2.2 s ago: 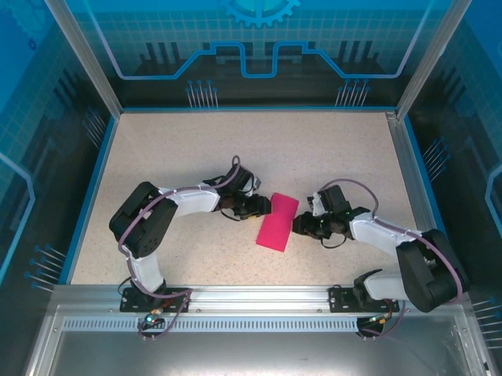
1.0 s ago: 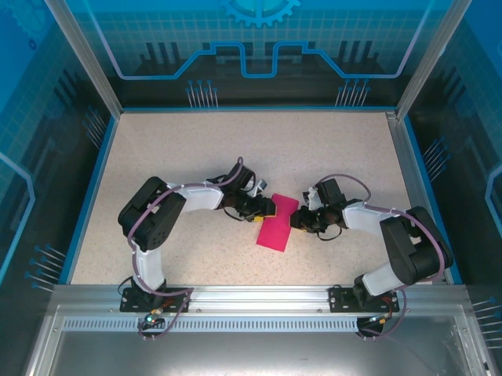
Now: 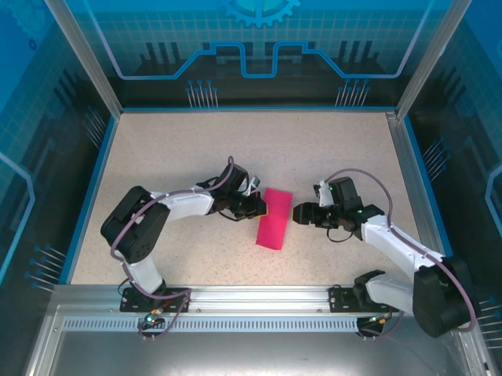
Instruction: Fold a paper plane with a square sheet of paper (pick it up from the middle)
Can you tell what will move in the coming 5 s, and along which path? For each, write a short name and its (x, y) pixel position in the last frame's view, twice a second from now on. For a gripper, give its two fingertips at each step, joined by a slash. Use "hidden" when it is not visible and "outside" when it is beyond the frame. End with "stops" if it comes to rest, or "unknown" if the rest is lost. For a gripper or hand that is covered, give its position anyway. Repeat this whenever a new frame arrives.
folded pink paper: (274, 219) (257, 202) (256, 219) (254, 220) (254, 220) (254, 220) (254, 220) (255, 222) stops
robot's left gripper: (267, 214)/(267, 214) (251, 196)/(252, 195) (257, 212)/(258, 212) (255, 213)/(260, 212) (254, 212)/(259, 211) (254, 212)/(258, 210) (253, 211)/(258, 210) (245, 212)/(256, 209) (233, 218)/(246, 214) (238, 219)/(247, 216) (239, 224)/(247, 221)
robot's right gripper: (293, 215)/(308, 218) (297, 212)/(317, 215) (292, 216)/(308, 215) (259, 247)/(274, 233) (250, 251)/(265, 236) (247, 244)/(260, 233) (252, 239)/(256, 235) (261, 233)/(261, 233) (265, 232)/(265, 232) (262, 228)/(263, 228) (263, 227)/(264, 227)

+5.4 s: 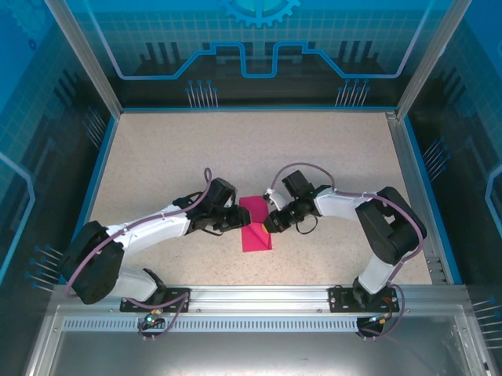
robot's left gripper: (240, 223)/(248, 221) (240, 224)/(249, 221) (241, 224)/(249, 222) (241, 225)/(249, 223) (244, 224)/(249, 223) (249, 223)/(253, 222) (254, 222)/(256, 221) (256, 224)/(258, 223) (255, 226)/(257, 225) stops
robot's right gripper: (264, 229)/(265, 229) (264, 226)/(265, 225) (263, 226)/(265, 225) (264, 227)/(265, 226) (264, 226)/(265, 226) (264, 227)/(266, 226) (264, 228)/(266, 227) (264, 228)/(266, 227) (264, 228)/(266, 227) (264, 228)/(266, 227) (265, 221)/(269, 219)

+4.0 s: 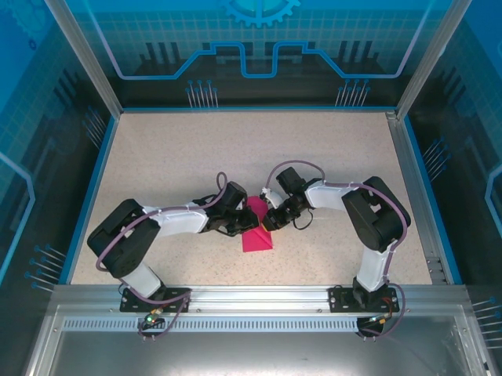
robot's right gripper: (264, 228)/(266, 227) (264, 228)/(266, 227) (265, 221)/(269, 219) (261, 240)/(263, 239) (266, 248)/(268, 247) (269, 247)/(271, 247) (264, 241)/(267, 241) (269, 246)/(272, 246) (275, 246)/(279, 246) (265, 238)/(268, 239) (267, 244)/(270, 244)

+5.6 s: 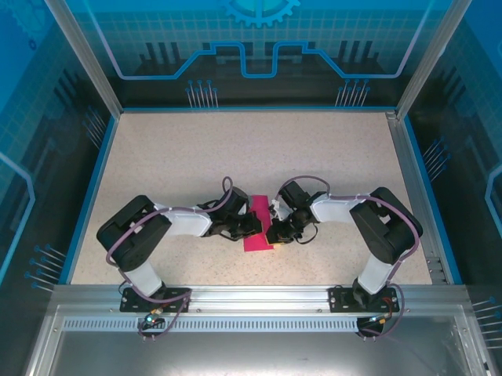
robot's left gripper: (260, 231)/(261, 231) (259, 231)/(260, 230) (251, 226)/(253, 225) (243, 220)/(245, 220) (245, 215)/(247, 214) (250, 229)/(252, 229) stops
robot's right gripper: (268, 243)/(270, 243) (269, 244)/(270, 244) (270, 244)/(270, 244) (269, 243)/(269, 243) (269, 243)/(269, 243) (269, 243)/(269, 243) (254, 230)/(255, 230) (254, 230)/(255, 230) (259, 234)/(259, 234) (259, 238)/(259, 238) (266, 244)/(268, 244)

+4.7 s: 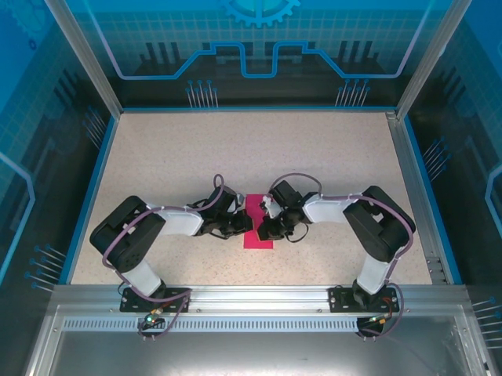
folded pink paper: (259, 222) (260, 222) (260, 222) (260, 222) (260, 222) (260, 222) (259, 221) (262, 217) (282, 198) (299, 187) (284, 206)
robot's left gripper: (251, 228)/(252, 228) (252, 228)/(253, 227) (251, 228)/(253, 227) (251, 228)/(254, 227) (251, 228)/(254, 227) (251, 228)/(254, 227) (251, 228)/(253, 227) (251, 224)/(254, 223) (230, 211)/(237, 209) (209, 213)/(218, 210) (203, 217)/(213, 214)
robot's right gripper: (260, 239)/(261, 239) (270, 246)/(272, 246) (276, 239)/(283, 239) (270, 233)/(277, 234) (270, 233)/(276, 234) (270, 233)/(276, 234) (266, 230)/(272, 231) (268, 230)/(269, 230) (289, 207)/(289, 207) (302, 218)/(302, 218) (251, 232)/(261, 229)

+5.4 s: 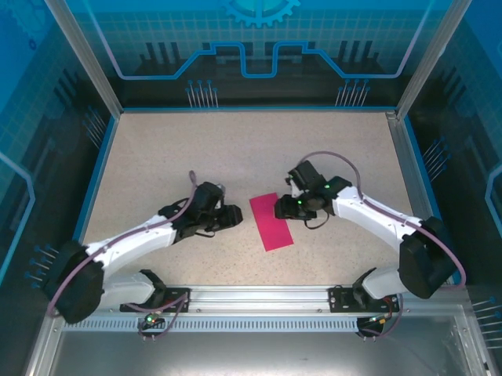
robot's left gripper: (229, 220)/(240, 217) (261, 217)/(271, 214) (261, 217)/(271, 214) (258, 218)/(268, 215) (257, 216)/(266, 213) (253, 216)/(262, 213) (254, 217)/(262, 215) (257, 213)/(266, 211) (262, 231)/(276, 239) (265, 240)/(279, 252) (269, 236)/(284, 251)
robot's right gripper: (277, 214)/(289, 215) (286, 225)/(296, 226) (284, 223)/(293, 224) (283, 224)/(291, 225) (279, 225)/(287, 226) (279, 214)/(287, 216) (278, 219)/(285, 221) (282, 224)/(285, 225) (281, 219)/(283, 220) stops

